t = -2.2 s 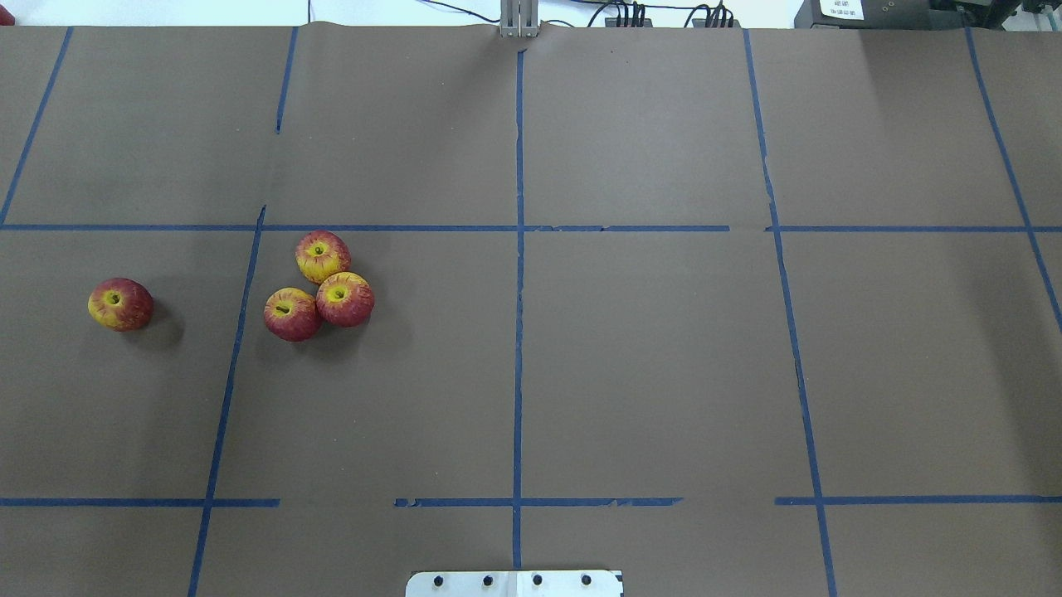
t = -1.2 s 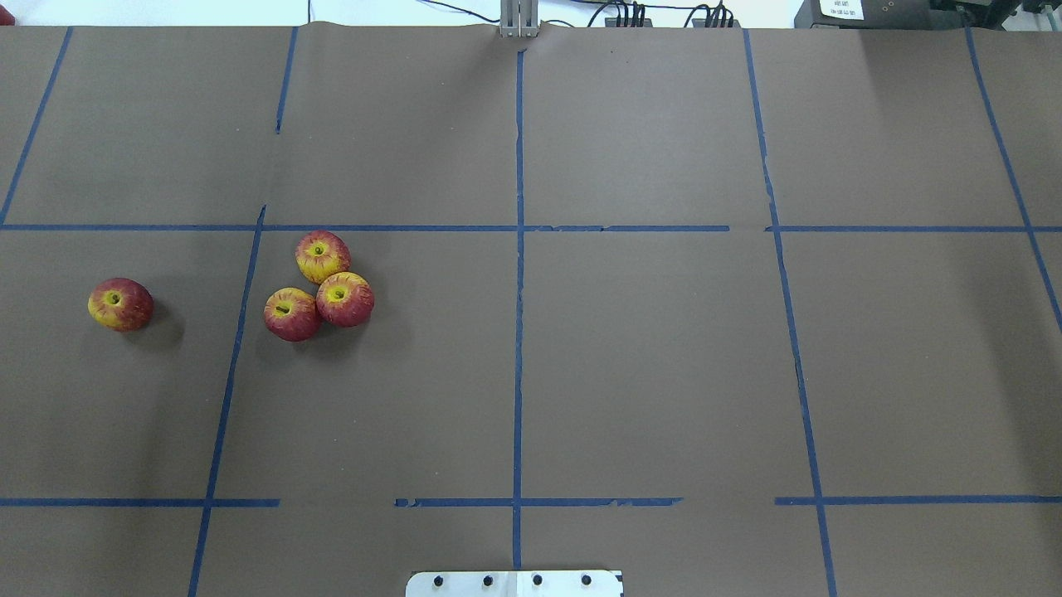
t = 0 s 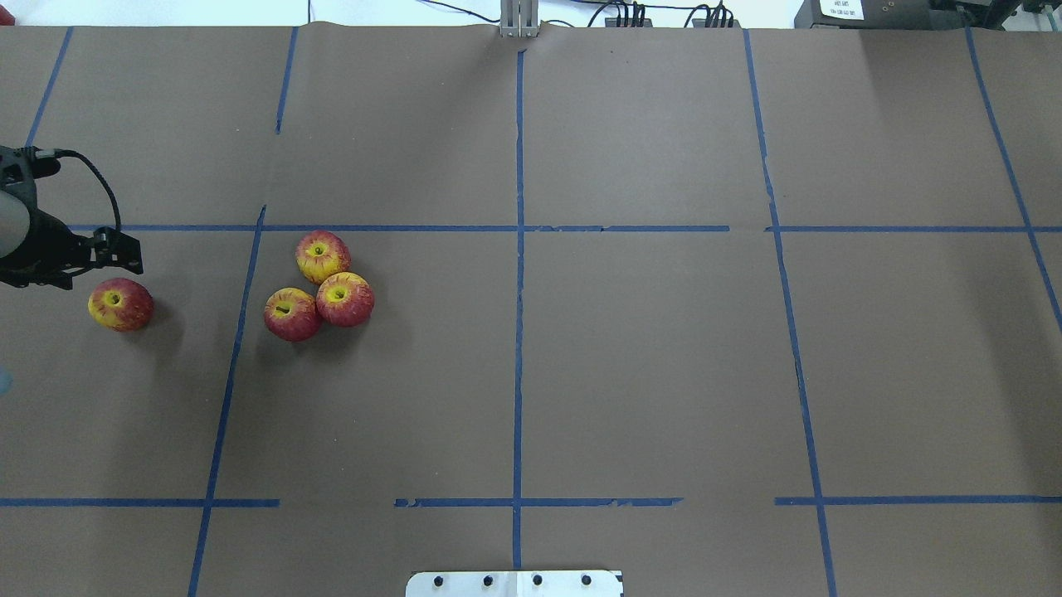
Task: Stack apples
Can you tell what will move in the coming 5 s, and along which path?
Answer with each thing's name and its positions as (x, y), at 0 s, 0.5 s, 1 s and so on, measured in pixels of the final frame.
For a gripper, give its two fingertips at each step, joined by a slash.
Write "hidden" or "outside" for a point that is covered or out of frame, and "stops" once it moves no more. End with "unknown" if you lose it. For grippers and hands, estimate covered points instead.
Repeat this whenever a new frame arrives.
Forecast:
red and yellow apple: (121, 305) (121, 305) (121, 305) (121, 305) (127, 301) (169, 275) (209, 270) (248, 272) (288, 275) (300, 275) (302, 275)
robot's left gripper: (64, 280)/(131, 268) (82, 290)/(148, 278) (73, 298)/(140, 286) (83, 309)/(149, 298) (97, 312)/(148, 304) (137, 286)/(188, 277) (244, 270)/(292, 256) (280, 284)/(327, 270) stops

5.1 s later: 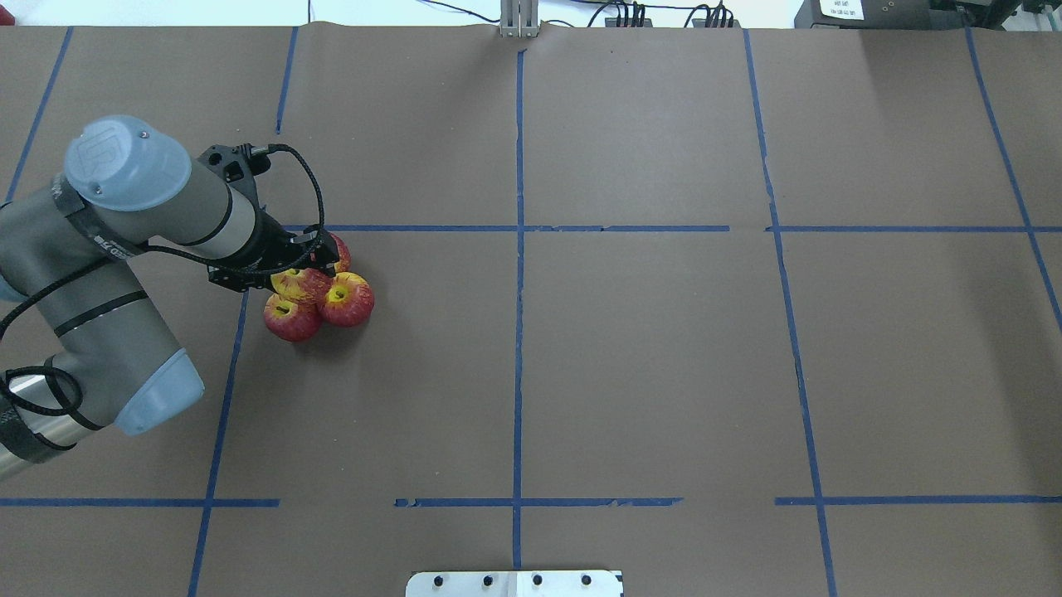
robot's left gripper: (282, 287)/(328, 274) (271, 288)/(332, 270) (232, 241)/(298, 226) (52, 198)/(126, 203) outside outside outside outside outside outside outside

